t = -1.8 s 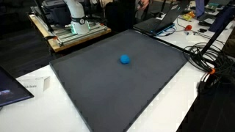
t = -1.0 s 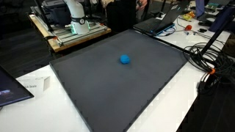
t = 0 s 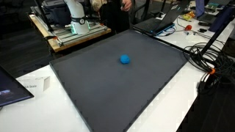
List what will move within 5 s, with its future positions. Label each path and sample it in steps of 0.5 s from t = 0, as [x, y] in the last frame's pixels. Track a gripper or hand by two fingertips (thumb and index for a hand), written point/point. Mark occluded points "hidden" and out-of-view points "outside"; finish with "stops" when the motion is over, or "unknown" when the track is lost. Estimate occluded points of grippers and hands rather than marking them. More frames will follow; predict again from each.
thin white stick with teal tip: hidden hidden hidden hidden hidden hidden hidden [130, 8] [129, 23] [129, 28] [129, 28]
human hand on the right: [123, 6]/[122, 10] [118, 3]/[117, 6] [115, 1]/[114, 3] outside outside outside [131, 9]/[132, 12] [139, 6]/[139, 9] outside outside outside
gripper: outside outside outside outside outside outside outside outside [129, 16]/[131, 15] [129, 21]/[131, 20] [129, 21]/[131, 21]

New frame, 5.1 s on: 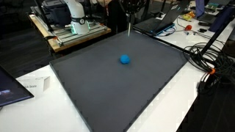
thin white stick with teal tip: [129, 29] [136, 32] [140, 37] [140, 43] [139, 48] [139, 53] [139, 55] [138, 56] [138, 56] [140, 58] [138, 57]
human hand on the left: outside outside outside outside outside [129, 0]/[131, 2] [127, 1]/[129, 4] [122, 2]/[124, 5] [114, 2]/[115, 5] outside outside
gripper: [129, 22]/[131, 21] [138, 24]/[140, 25] [143, 30]/[144, 31] [144, 37]/[145, 38] [143, 43]/[144, 44] [144, 48]/[144, 49] [144, 50]/[144, 51] [141, 52]/[142, 52] [141, 52]/[142, 52] [143, 54]/[145, 54] [141, 54]/[142, 54]

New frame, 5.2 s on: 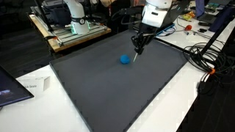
thin white stick with teal tip: [136, 56] [130, 55] [128, 55] [127, 56] [127, 60] [125, 63] [122, 65] [120, 65] [120, 64] [123, 61] [127, 59]
gripper: [137, 52]/[138, 52] [129, 50]/[131, 50] [128, 50]/[130, 50] [127, 52]/[129, 52] [126, 58]/[128, 57] [124, 60]/[126, 60] [120, 63]/[122, 62] [114, 63]/[116, 63] [114, 63]/[116, 62] [118, 60]/[119, 59] [122, 59]/[123, 58]

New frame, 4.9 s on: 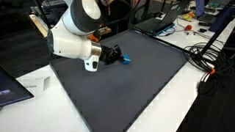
thin white stick with teal tip: [126, 59] [130, 58] [134, 57] [135, 57] [134, 57] [132, 54] [129, 51] [126, 48] [124, 49] [123, 51] [123, 52]
gripper: [121, 59]/[122, 58] [124, 58]/[125, 57] [128, 57]/[129, 56] [128, 57]/[129, 55] [129, 55]/[130, 54] [127, 51]/[129, 50] [126, 46]/[128, 45] [125, 43]/[127, 43] [123, 44]/[125, 44] [123, 46]/[124, 45] [123, 47]/[124, 47]

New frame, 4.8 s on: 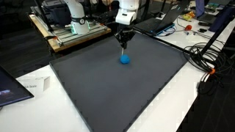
thin white stick with teal tip: [123, 52] [123, 53] [122, 54] [122, 55] [122, 55] [123, 54] [125, 51] [126, 49] [126, 48] [129, 46] [133, 44]
gripper: [122, 47]/[124, 47] [124, 48]/[125, 47] [123, 50]/[124, 49] [122, 51]/[124, 51] [122, 51]/[123, 51] [123, 49]/[124, 49] [125, 46]/[126, 46] [125, 44]/[127, 44] [126, 43]/[128, 42] [130, 40]/[131, 40] [134, 37]/[136, 37]

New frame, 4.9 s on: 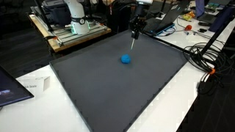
thin white stick with teal tip: [133, 44] [134, 45] [135, 46] [136, 48] [133, 52] [132, 53] [133, 54] [133, 54] [134, 54] [135, 55] [133, 57]
gripper: [134, 37]/[135, 37] [137, 37]/[138, 38] [138, 39]/[139, 39] [137, 42]/[138, 42] [134, 47]/[135, 47] [132, 48]/[133, 48] [131, 49]/[132, 49] [132, 49]/[133, 48] [133, 48]/[134, 48] [134, 49]/[135, 48] [131, 51]/[132, 51]

